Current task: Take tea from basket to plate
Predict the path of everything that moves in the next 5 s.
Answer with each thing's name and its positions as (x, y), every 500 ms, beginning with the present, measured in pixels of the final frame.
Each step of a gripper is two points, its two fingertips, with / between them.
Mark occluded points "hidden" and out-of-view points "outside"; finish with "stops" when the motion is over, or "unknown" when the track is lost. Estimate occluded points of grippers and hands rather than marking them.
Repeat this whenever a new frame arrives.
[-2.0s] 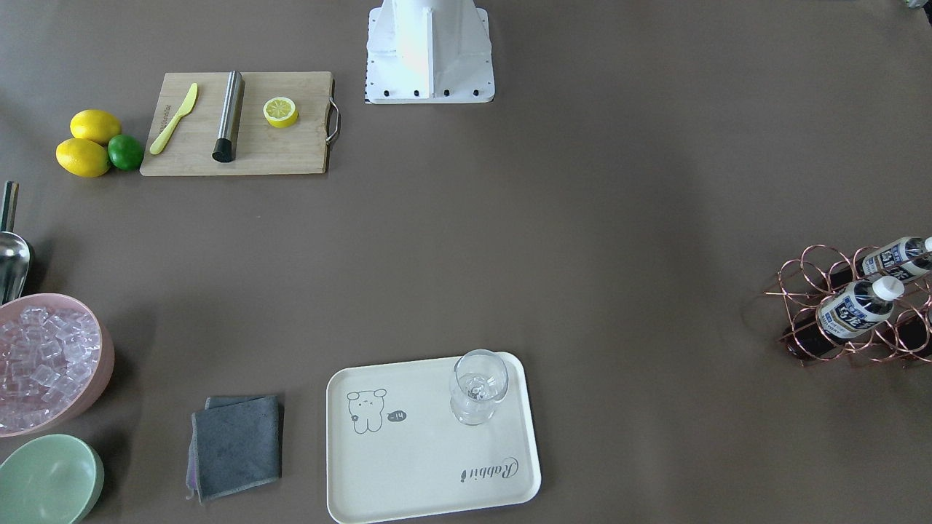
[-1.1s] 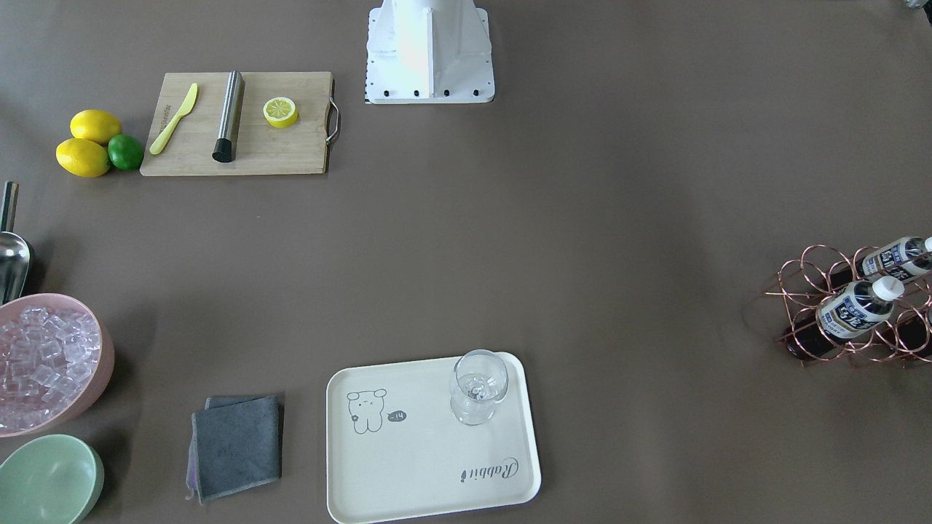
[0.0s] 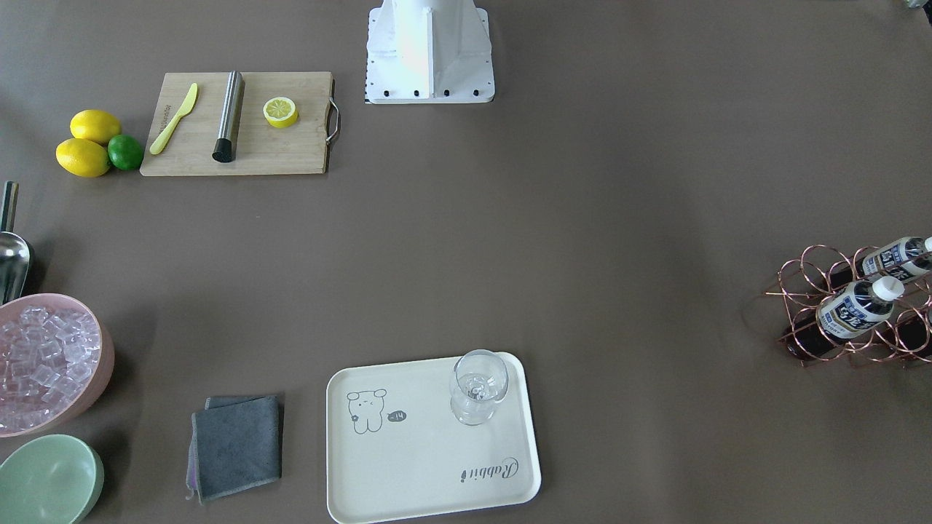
copper wire basket: (868, 303) (868, 303) (867, 302) (867, 301) (866, 298) (855, 293) (803, 299) (750, 304) (677, 289) (583, 247) (503, 210)
tea bottle with white cap: (842, 319) (842, 319) (841, 318) (841, 317) (839, 315) (828, 311) (769, 322) (709, 333) (629, 321) (530, 278) (449, 240)
tea bottle with white cap: (884, 266) (884, 266) (883, 265) (883, 263) (882, 261) (874, 257) (815, 262) (756, 268) (681, 253) (589, 212) (508, 175)
tea bottle with white cap: (929, 327) (929, 327) (929, 327) (929, 325) (929, 323) (921, 318) (869, 322) (818, 325) (747, 309) (654, 267) (571, 231)
robot's left gripper: outside outside outside outside outside outside outside (917, 252)/(907, 236) (768, 228)/(760, 213) (621, 197)/(614, 182) (511, 149)/(505, 134)

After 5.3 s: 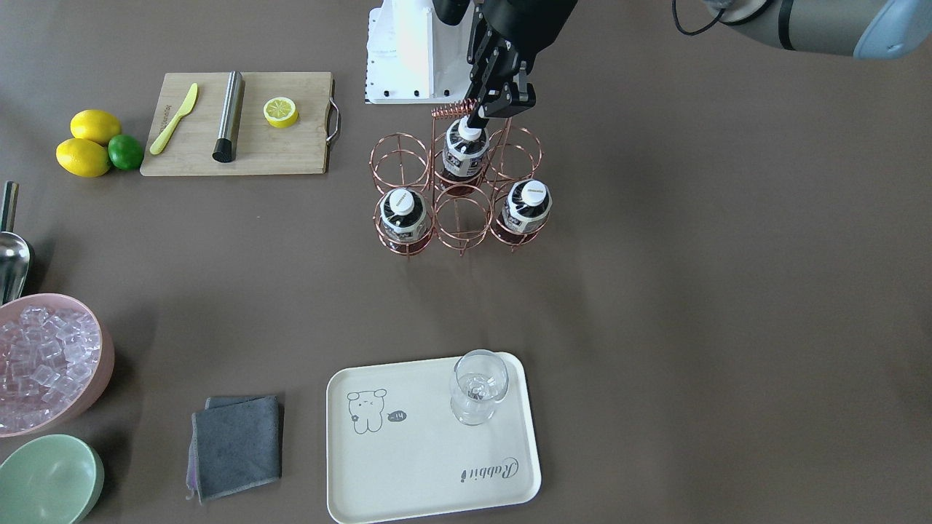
copper wire basket: (459, 189) (463, 192) (465, 194) (465, 194) (462, 198) (458, 204) stops
tea bottle with white cap: (403, 218) (412, 222) (416, 223) (416, 223) (414, 227) (412, 233) (409, 239) (409, 235) stops
tea bottle with white cap: (463, 154) (466, 159) (466, 161) (465, 163) (462, 167) (458, 171) (454, 176) (456, 174) stops
robot's right gripper: outside outside outside (59, 221)/outside (196, 205)/(143, 261) (264, 204)/(226, 261) (340, 169)/(317, 227) (375, 152)/(359, 208) (396, 150)/(381, 205) (415, 170)/(399, 226) (418, 180)/(401, 236)

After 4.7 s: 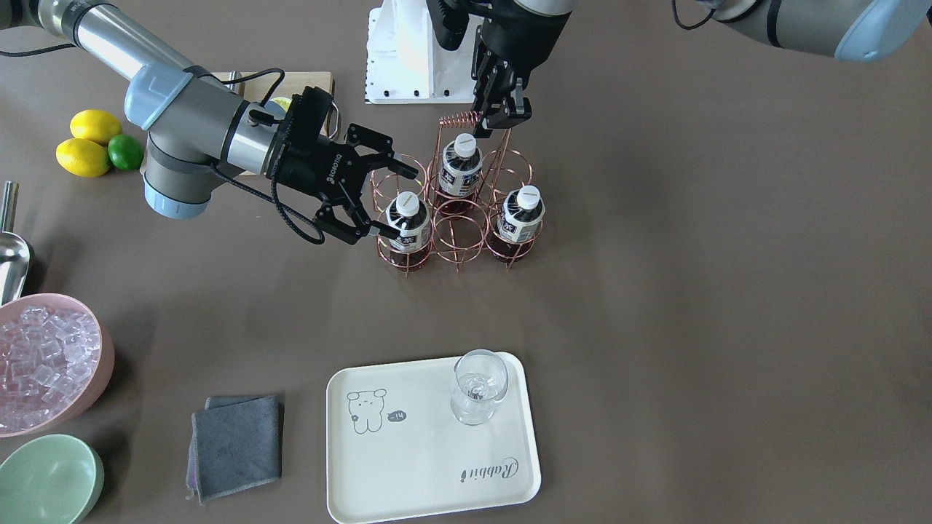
copper wire basket: (457, 207) (457, 207) (457, 207) (458, 206) (459, 205) (457, 208) (458, 208) (458, 207) (484, 222) (544, 258) (657, 279)
tea bottle with white cap: (408, 229) (408, 229) (408, 229) (410, 218) (413, 206) (406, 213) (394, 264) (382, 323) (378, 365) (386, 386) (380, 401)
tea bottle with white cap: (460, 170) (460, 170) (460, 170) (461, 170) (463, 169) (459, 171) (460, 173) (462, 174) (488, 189) (548, 222) (660, 242)
tea bottle with white cap: (517, 220) (517, 220) (517, 220) (518, 220) (518, 220) (518, 220) (520, 221) (522, 223) (551, 239) (620, 275) (736, 297)
robot's left gripper: (475, 141)/(471, 127) (476, 141)/(471, 127) (476, 141)/(471, 128) (476, 142)/(471, 128) (477, 143)/(472, 129) (477, 143)/(472, 129) (477, 143)/(472, 129) (478, 143)/(474, 130) (508, 152)/(502, 138) (600, 177)/(592, 162) (751, 201)/(740, 186)
robot's right gripper: (417, 177)/(401, 233) (420, 181)/(403, 237) (427, 191)/(415, 231) (431, 202)/(424, 222) (443, 177)/(435, 198) (431, 173)/(421, 197) (443, 192)/(430, 217) (412, 288)/(390, 313) (380, 375)/(354, 396) (389, 390)/(363, 408) (387, 399)/(363, 414)

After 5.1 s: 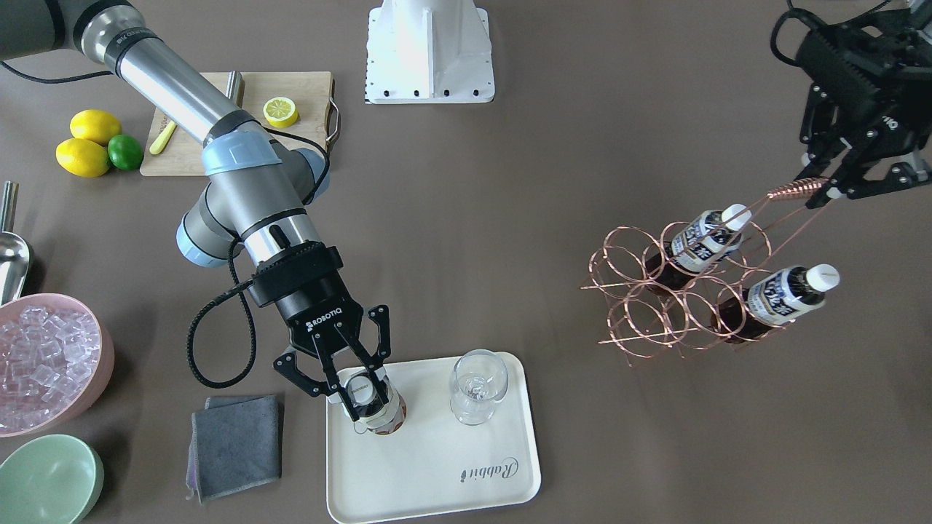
copper wire basket: (693, 284) (772, 278) (843, 274) (860, 288) (877, 302) (875, 302) stops
tea bottle with white cap: (377, 405) (368, 418) (360, 429) (362, 426) stops
tea bottle with white cap: (696, 247) (778, 240) (853, 235) (872, 253) (892, 271) (892, 271) (887, 267) stops
tea bottle with white cap: (773, 303) (843, 295) (907, 291) (917, 313) (927, 335) (930, 333) stops
robot's left gripper: (798, 202)/(787, 187) outside/(923, 175) outside outside outside outside outside outside outside outside outside
robot's right gripper: (385, 405)/(360, 419) (372, 427)/(346, 441) (369, 433)/(342, 446) (372, 432)/(346, 446) (377, 428)/(351, 441) (377, 426)/(348, 441) (393, 405)/(323, 443) (395, 398)/(323, 437) (382, 377)/(306, 417) (306, 334)/(229, 367) (188, 314)/(113, 339)

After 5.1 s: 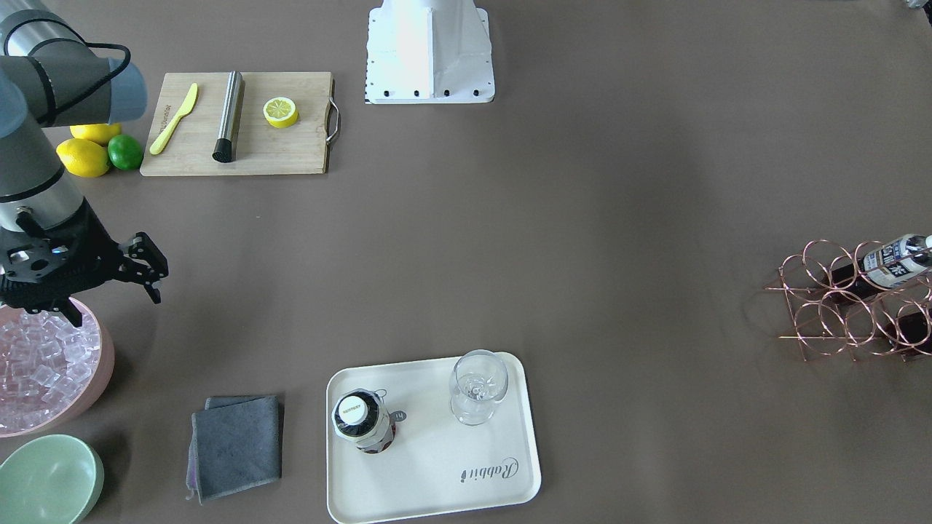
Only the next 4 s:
robot's right gripper: (160, 302)/(87, 325) (30, 258)/outside outside outside outside stops

